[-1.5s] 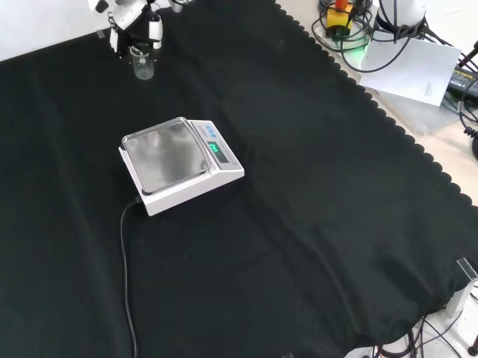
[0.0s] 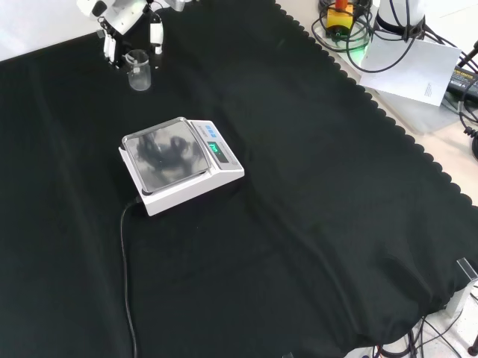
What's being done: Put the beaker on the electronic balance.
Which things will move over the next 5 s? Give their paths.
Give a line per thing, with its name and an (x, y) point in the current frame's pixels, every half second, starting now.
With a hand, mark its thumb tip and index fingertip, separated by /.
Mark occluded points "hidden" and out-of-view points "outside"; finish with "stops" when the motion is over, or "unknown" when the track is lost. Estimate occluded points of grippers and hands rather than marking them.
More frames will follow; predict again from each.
clear glass beaker: (138, 70) (137, 87) (141, 110) (153, 124) (158, 133) (159, 136) (161, 136) stops
five-fingered robot hand: (155, 66)/(127, 69) (155, 82)/(125, 87) (160, 102)/(131, 110) (170, 116)/(142, 126) (174, 123)/(147, 136) (175, 126)/(149, 141) (177, 128)/(152, 143) (179, 127)/(152, 142) (178, 124)/(149, 139) (177, 121)/(137, 142) (170, 110)/(119, 134)

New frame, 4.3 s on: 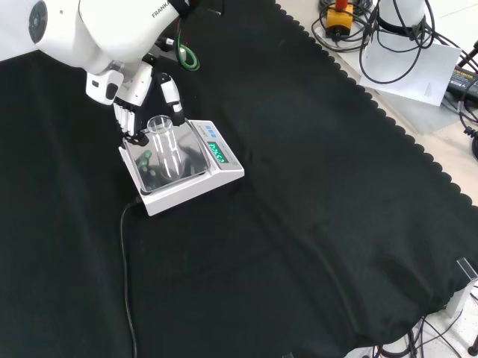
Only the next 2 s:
five-fingered robot hand: (178, 122)/(145, 141) (176, 118)/(125, 144) (162, 99)/(111, 118) (197, 66)/(155, 81) (218, 46)/(181, 60)

